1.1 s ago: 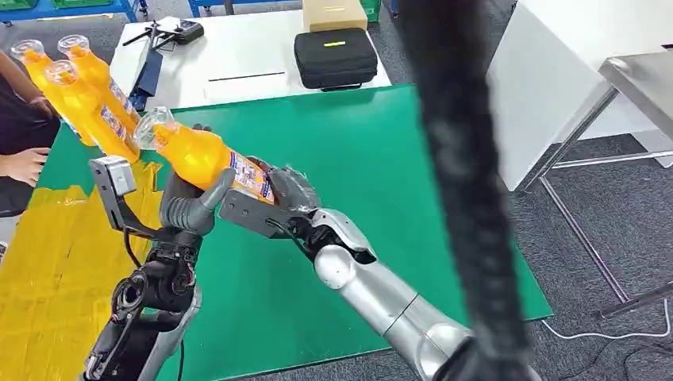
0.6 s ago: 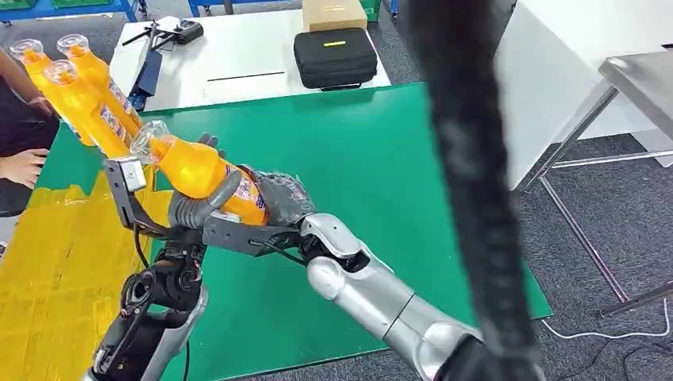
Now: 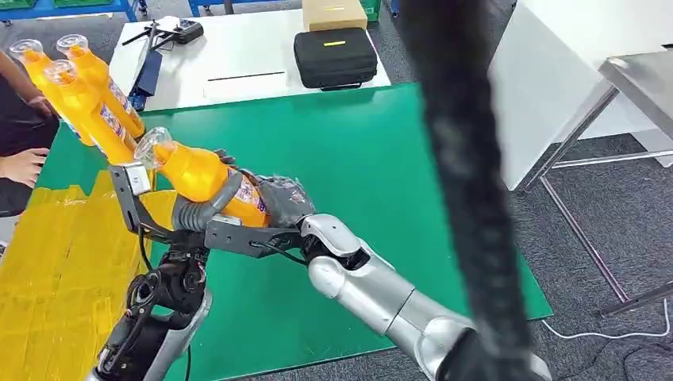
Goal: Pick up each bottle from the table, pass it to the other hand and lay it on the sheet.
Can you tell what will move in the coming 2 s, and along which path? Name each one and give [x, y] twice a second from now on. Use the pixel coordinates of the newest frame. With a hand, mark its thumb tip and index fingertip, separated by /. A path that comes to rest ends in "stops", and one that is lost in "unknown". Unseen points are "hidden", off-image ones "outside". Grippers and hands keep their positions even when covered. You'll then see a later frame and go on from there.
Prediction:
orange drink bottle: [207, 181] [191, 177] [124, 167] [118, 211] [149, 238]
left robot hand: [238, 176]/[222, 154] [220, 171]/[200, 145] [150, 173]/[132, 133] [140, 228]/[139, 185] [168, 258]/[180, 221]
right robot hand: [233, 218]/[236, 169] [240, 230]/[247, 178] [295, 213]/[301, 161] [356, 179]/[358, 124] [377, 163]/[381, 107]

